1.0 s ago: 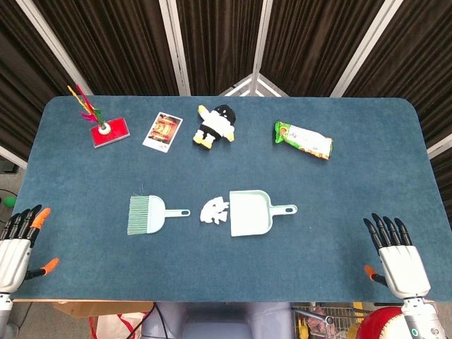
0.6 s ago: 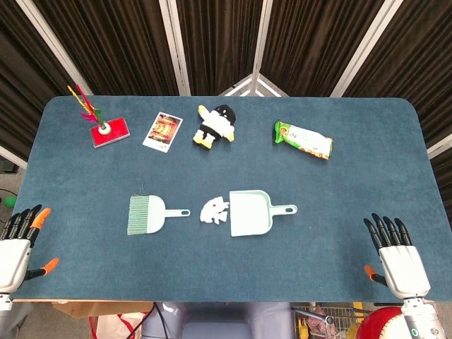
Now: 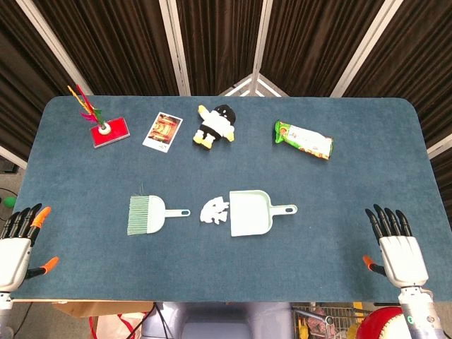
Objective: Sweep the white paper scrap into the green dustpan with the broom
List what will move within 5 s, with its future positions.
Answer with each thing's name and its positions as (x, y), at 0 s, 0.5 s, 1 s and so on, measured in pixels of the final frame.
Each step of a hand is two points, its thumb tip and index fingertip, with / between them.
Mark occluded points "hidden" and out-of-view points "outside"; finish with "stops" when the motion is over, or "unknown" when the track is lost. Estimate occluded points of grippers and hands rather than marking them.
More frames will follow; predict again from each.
small green broom: (153, 214) (153, 214) (153, 214) (153, 214) (153, 214) (153, 214) (153, 214) (153, 214) (153, 214) (153, 215) (167, 206)
left robot hand: (56, 258)/(49, 208) (58, 258)/(50, 208) (60, 258)/(53, 208) (60, 258)/(53, 208) (64, 254)/(57, 204) (88, 240)/(83, 197) (132, 219)/(132, 194) (166, 215)/(168, 199) (172, 220)/(173, 206) (174, 219)/(174, 208) (183, 208)/(184, 198)
right robot hand: (365, 257)/(367, 210) (341, 231)/(344, 186) (309, 222)/(307, 198) (296, 219)/(295, 201) (291, 216)/(291, 203) (292, 216)/(291, 203) (294, 217)/(293, 203) stops

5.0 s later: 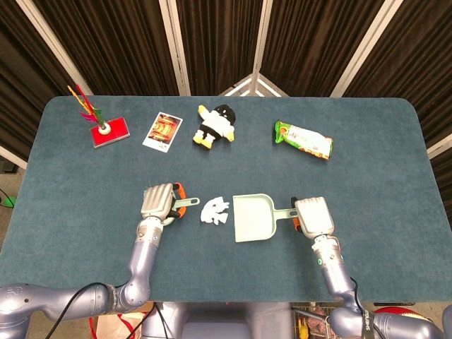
small green broom: (167, 206) (190, 209) (215, 205) (247, 194) (253, 188) (227, 174) (188, 172) (147, 176) (156, 189) (159, 192) (159, 192)
green dustpan: (259, 217) (254, 211) (261, 204) (262, 206) (264, 209) (264, 214) stops
white paper scrap: (214, 210) (214, 210) (218, 210) (253, 209) (264, 212) stops
left robot hand: (183, 208)/(184, 198) (206, 210)/(206, 199) (230, 206)/(230, 196) (261, 198)/(262, 186) (265, 191)/(265, 179) (237, 177)/(236, 164) (198, 175)/(198, 162) (155, 184)/(157, 170) (152, 208)/(157, 168) (137, 222)/(140, 172) (78, 255)/(78, 205)
right robot hand: (295, 219)/(293, 206) (290, 214)/(288, 201) (295, 208)/(294, 194) (296, 209)/(295, 195) (299, 212)/(297, 198) (300, 217)/(297, 201) (303, 222)/(297, 188) (310, 220)/(303, 187) (312, 219)/(307, 186) (325, 229)/(322, 189) (358, 259)/(359, 214)

